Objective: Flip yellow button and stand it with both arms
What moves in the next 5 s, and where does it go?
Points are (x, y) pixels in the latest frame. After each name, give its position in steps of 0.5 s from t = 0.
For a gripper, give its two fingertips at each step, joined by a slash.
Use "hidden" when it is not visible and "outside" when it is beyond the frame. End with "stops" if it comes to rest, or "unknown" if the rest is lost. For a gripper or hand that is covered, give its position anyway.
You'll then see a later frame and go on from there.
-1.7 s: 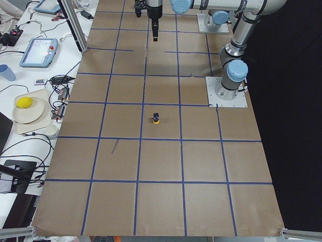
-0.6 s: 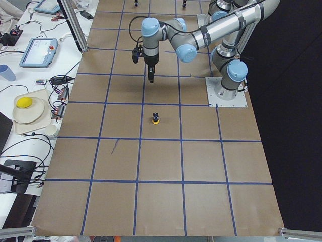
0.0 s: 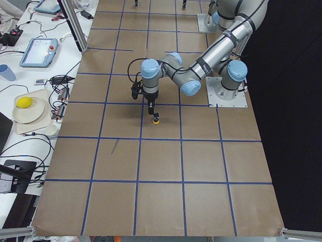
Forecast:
yellow push button with black body: (156, 118) (156, 118) (156, 118) (156, 118) (156, 117) (157, 109) (157, 102) hidden hidden hidden hidden
robot's left gripper: (152, 114)/(152, 102) (155, 122)/(154, 109) (157, 128)/(156, 115) (158, 126)/(156, 114) (155, 120)/(154, 113) (155, 120)/(154, 114) (155, 107)/(155, 101) (156, 66)/(156, 59) (155, 29)/(156, 22) outside outside

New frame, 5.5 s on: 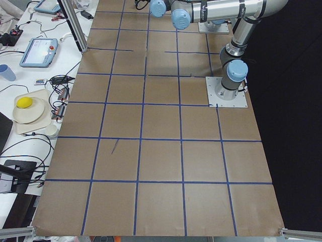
robot's left gripper: outside outside outside outside outside outside outside outside (154, 8)/outside (149, 26)/(150, 11) (148, 39)/(148, 28)

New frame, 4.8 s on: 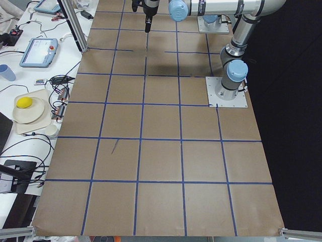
robot's left gripper: (147, 33)/(148, 21) (150, 42)/(150, 33) stops
robot's right gripper: outside outside outside outside outside (158, 2)/outside (160, 3)/(156, 1) (160, 4)/(156, 2) (162, 4)/(155, 0) (162, 2)/outside outside

